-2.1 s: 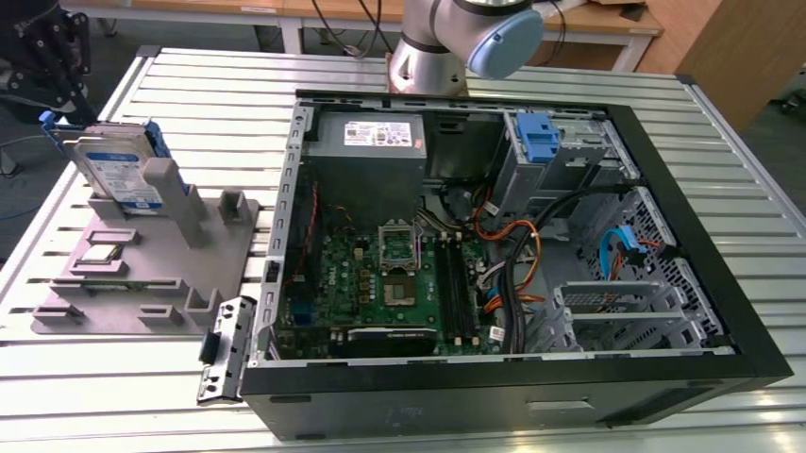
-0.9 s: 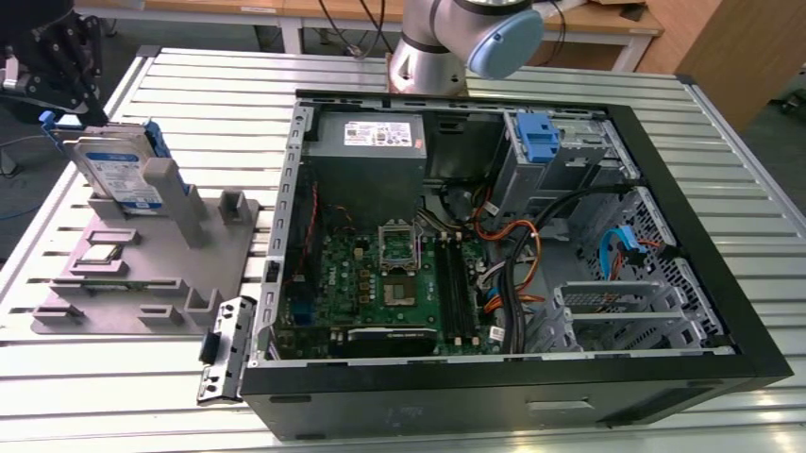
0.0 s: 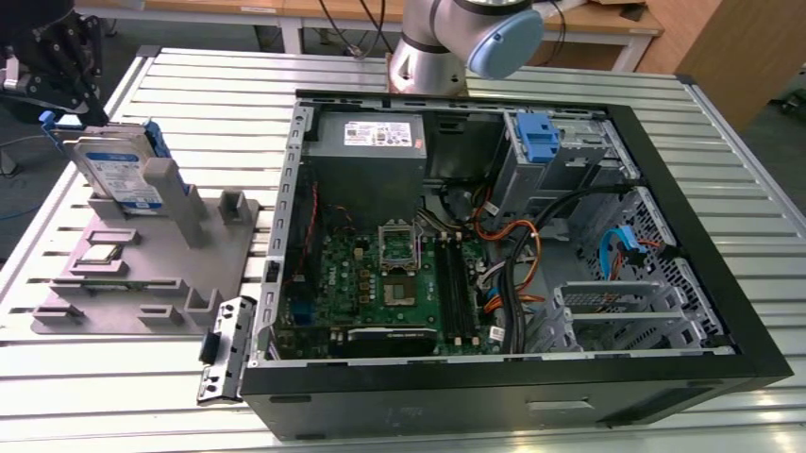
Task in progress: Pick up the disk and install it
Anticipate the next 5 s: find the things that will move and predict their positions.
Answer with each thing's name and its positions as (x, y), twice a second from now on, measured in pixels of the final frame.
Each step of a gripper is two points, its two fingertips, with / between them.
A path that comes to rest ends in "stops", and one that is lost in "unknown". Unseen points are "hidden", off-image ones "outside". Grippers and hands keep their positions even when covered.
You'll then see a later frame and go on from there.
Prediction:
gripper: (96, 143)/(96, 143) (96, 142)/(96, 143) (96, 142)/(96, 143) (96, 142)/(96, 143) (98, 140)/(95, 145) (102, 133)/(90, 151) (104, 127)/(85, 156) (105, 123)/(82, 158) (106, 124)/(83, 159) (109, 129)/(87, 164) (113, 135)/(91, 169)

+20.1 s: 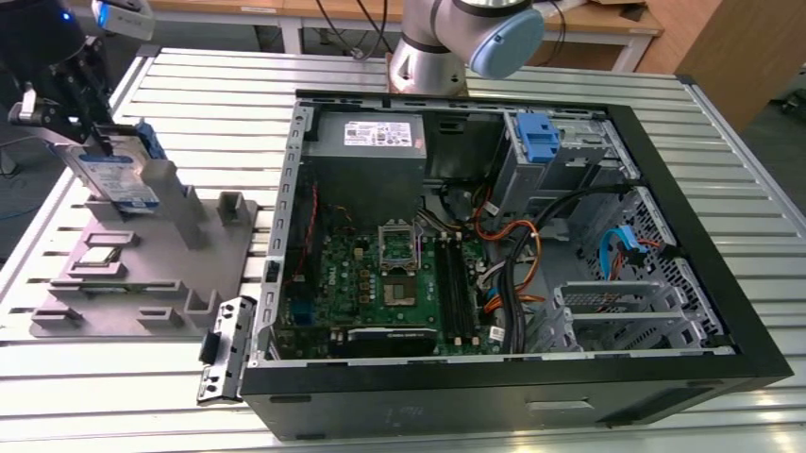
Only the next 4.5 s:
hard disk in blue caddy: (115, 169) (113, 164) (111, 159) (106, 152) (100, 145) (98, 142) (96, 140) stops
gripper: (109, 155)/(101, 172) (107, 152)/(99, 169) (103, 147)/(95, 164) (98, 139)/(89, 156) (91, 129)/(81, 146) (88, 125)/(79, 142) (87, 124)/(77, 141) (84, 119)/(74, 136) stops

